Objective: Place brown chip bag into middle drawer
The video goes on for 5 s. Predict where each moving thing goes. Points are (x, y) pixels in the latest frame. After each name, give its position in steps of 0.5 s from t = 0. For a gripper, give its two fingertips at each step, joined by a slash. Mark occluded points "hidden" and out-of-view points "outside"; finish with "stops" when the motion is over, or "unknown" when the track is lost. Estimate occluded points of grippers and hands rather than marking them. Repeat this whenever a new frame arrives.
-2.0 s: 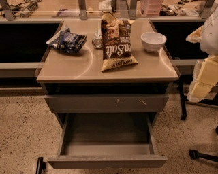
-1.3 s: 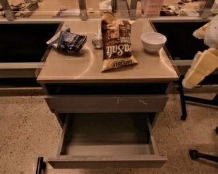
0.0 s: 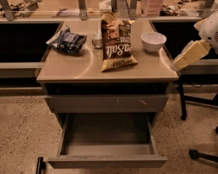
brown chip bag: (117, 43) (117, 43) (118, 43) (118, 43) (116, 44) (114, 45) (113, 46) stops
robot gripper with yellow fingers: (173, 68)/(195, 26) (153, 65)/(173, 28) (134, 62)/(152, 30) (121, 60)/(136, 31) (112, 63)/(125, 33) (110, 67)/(122, 39) (110, 72)/(120, 46) (109, 70)/(118, 49) (109, 67)/(116, 53) (109, 64)/(114, 56) (109, 63)/(113, 57)

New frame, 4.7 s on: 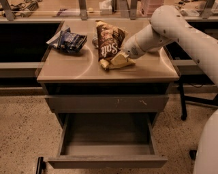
brown chip bag: (112, 47) (114, 49) (119, 56) (125, 62) (127, 65) (129, 79) (131, 100) (131, 115) (131, 120) (130, 128) (128, 133)
robot gripper with yellow fingers: (109, 63)/(113, 57) (112, 64)/(116, 58) (121, 67)/(125, 60) (129, 75)/(132, 67) (131, 78)/(135, 70) (131, 94)/(134, 85) (131, 114)/(134, 105) (131, 129)/(133, 121) (130, 132)/(133, 124) (129, 138)/(131, 131) (127, 140)/(129, 133)

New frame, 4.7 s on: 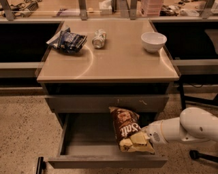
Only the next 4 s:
brown chip bag: (129, 131) (127, 133) (127, 135) (129, 137) (129, 137) (129, 137) (129, 137) (127, 138) (122, 139)
robot gripper with yellow fingers: (128, 140)/(130, 133) (126, 140)/(128, 133) (126, 141)/(128, 135) (127, 142)/(129, 136) (127, 141)/(129, 136) (126, 141)/(128, 135) (126, 141)/(128, 135) (124, 142)/(128, 132) (120, 145)/(127, 126)

